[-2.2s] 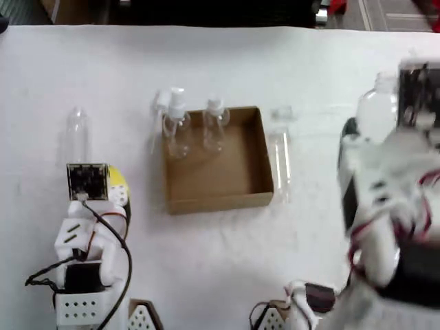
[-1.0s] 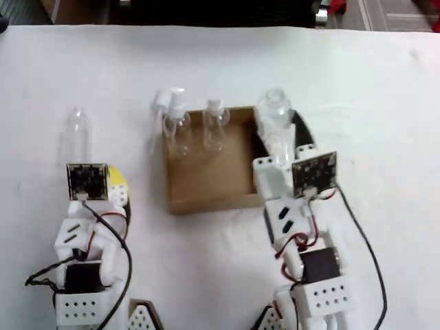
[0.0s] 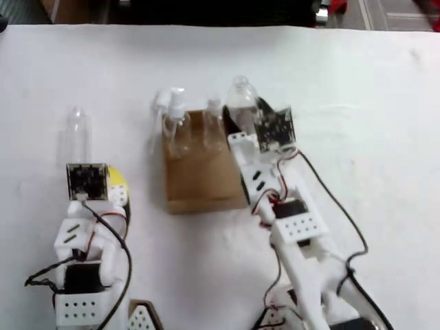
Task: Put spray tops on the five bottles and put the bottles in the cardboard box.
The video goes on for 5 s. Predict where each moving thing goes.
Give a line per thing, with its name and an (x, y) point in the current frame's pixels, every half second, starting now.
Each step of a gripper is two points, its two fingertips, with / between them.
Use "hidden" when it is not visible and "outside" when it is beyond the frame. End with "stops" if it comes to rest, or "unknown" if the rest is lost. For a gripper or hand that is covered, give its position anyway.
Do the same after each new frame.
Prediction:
clear bottle without top: (243, 110) (243, 109) (242, 109) (242, 112) (249, 111) (244, 114) (240, 118) (242, 119) (247, 124) (245, 130) (241, 138)
right gripper: (225, 105)/(259, 97) (226, 104)/(259, 97) (226, 104)/(259, 97) (227, 107)/(258, 101) (234, 106)/(264, 102) (230, 110)/(260, 105) (226, 114)/(255, 108) (229, 114)/(257, 109) (235, 114)/(259, 109) (238, 119)/(258, 113) (238, 129)/(256, 122)

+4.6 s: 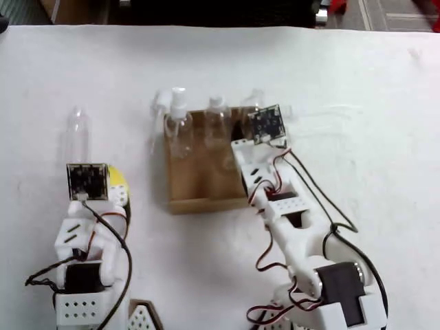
clear bottle without top: (244, 131) (240, 140) (240, 141) (243, 136) (244, 135) (244, 135) (244, 138) (245, 144) (245, 147) stops
left gripper: (109, 165)/(100, 166) (109, 165)/(100, 166) (109, 165)/(100, 166) (109, 165)/(100, 166) (109, 165)/(100, 166) (109, 165)/(100, 166) (109, 165)/(100, 166) (109, 165)/(100, 166) (108, 162)/(97, 164) (105, 155)/(89, 157) (102, 149)/(80, 151)
right gripper: (239, 120)/(258, 114) (238, 131)/(255, 124) (245, 124)/(258, 119) (252, 114)/(264, 111) (251, 113)/(264, 110) (249, 113)/(261, 110) (248, 115)/(261, 112) (250, 117)/(262, 115) (250, 119)/(262, 117) (246, 119)/(258, 117) (242, 120)/(254, 117)

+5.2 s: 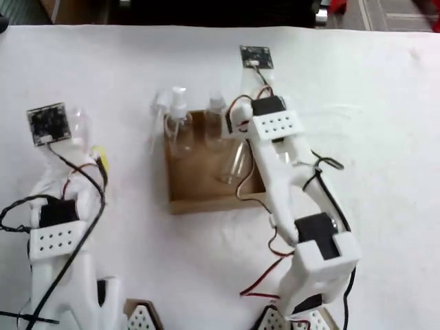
clear bottle without top: (241, 147) (239, 147) (238, 146) (239, 146) (239, 143) (240, 131) (241, 119) (230, 140) (214, 185) stops
clear bottle with spray top: (216, 121) (217, 120) (217, 120) (216, 119) (215, 119) (215, 119) (214, 119) (212, 120) (207, 122) stops
left gripper: (100, 146)/(77, 148) (139, 150)/(107, 155) (177, 155)/(137, 162) (185, 157)/(144, 163) (186, 158)/(146, 163) (187, 159)/(146, 164) (187, 160)/(146, 165) (187, 162)/(146, 167) (187, 164)/(146, 168) (164, 160)/(125, 168) (130, 162)/(92, 174)
right gripper: (241, 120)/(252, 117) (238, 120)/(250, 117) (236, 120)/(248, 117) (238, 119)/(250, 115) (240, 116)/(252, 113) (242, 110)/(256, 108) (244, 105)/(259, 102) (251, 98)/(264, 97) (261, 96)/(270, 96) (233, 130)/(242, 124) (198, 168)/(206, 156)

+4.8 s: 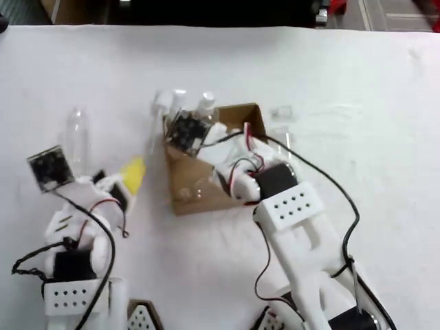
clear bottle without top: (215, 188) (215, 188) (215, 188) (214, 189) (209, 178) (202, 163) (196, 148) (220, 140) (244, 132) (250, 123) (247, 119)
left gripper: (141, 157)/(103, 169) (113, 169)/(75, 180) (95, 176)/(56, 188) (89, 174)/(49, 190) stops
right gripper: (204, 162)/(213, 151) (189, 177)/(194, 164) (179, 190)/(182, 175) (177, 197)/(179, 183) (174, 184)/(176, 171) (171, 167)/(172, 154) (167, 150)/(169, 138) (201, 126)/(209, 118) (234, 103)/(249, 98) (249, 87)/(265, 87) (247, 84)/(262, 84)

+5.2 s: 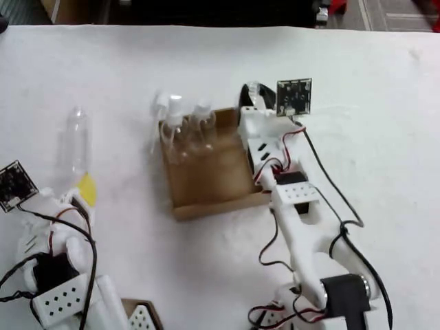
clear bottle without top: (247, 119) (242, 121) (240, 121) (240, 122) (241, 125) stops
left gripper: (87, 173)/(48, 190) (91, 171)/(52, 189) (92, 171)/(52, 188) (92, 171)/(52, 188) (93, 172)/(53, 188) (93, 172)/(53, 188) (93, 171)/(53, 188) (105, 172)/(65, 181) (123, 156)/(86, 160) (141, 129)/(107, 132) (159, 103)/(129, 105)
right gripper: (245, 84)/(260, 83) (237, 88)/(251, 88) (234, 90)/(248, 89) (233, 90)/(247, 89) (234, 91)/(257, 89) (235, 93)/(263, 90) (241, 86)/(270, 83) (275, 104)/(306, 103) (298, 127)/(330, 127) (302, 138)/(332, 139) (306, 148)/(335, 151)

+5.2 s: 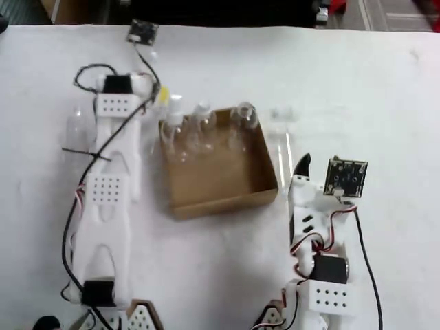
white spray top with tube: (157, 118) (157, 118) (157, 118) (157, 118) (157, 118) (142, 119) hidden hidden hidden hidden hidden
left gripper: (166, 92)/(137, 93) (167, 96)/(143, 96) (168, 100)/(148, 99) (167, 102)/(153, 100) (166, 105)/(155, 102) (152, 107)/(140, 105) (111, 94)/(100, 94) (111, 114)/(98, 113) (130, 148)/(118, 146) (143, 164)/(130, 161) (150, 167)/(135, 162)

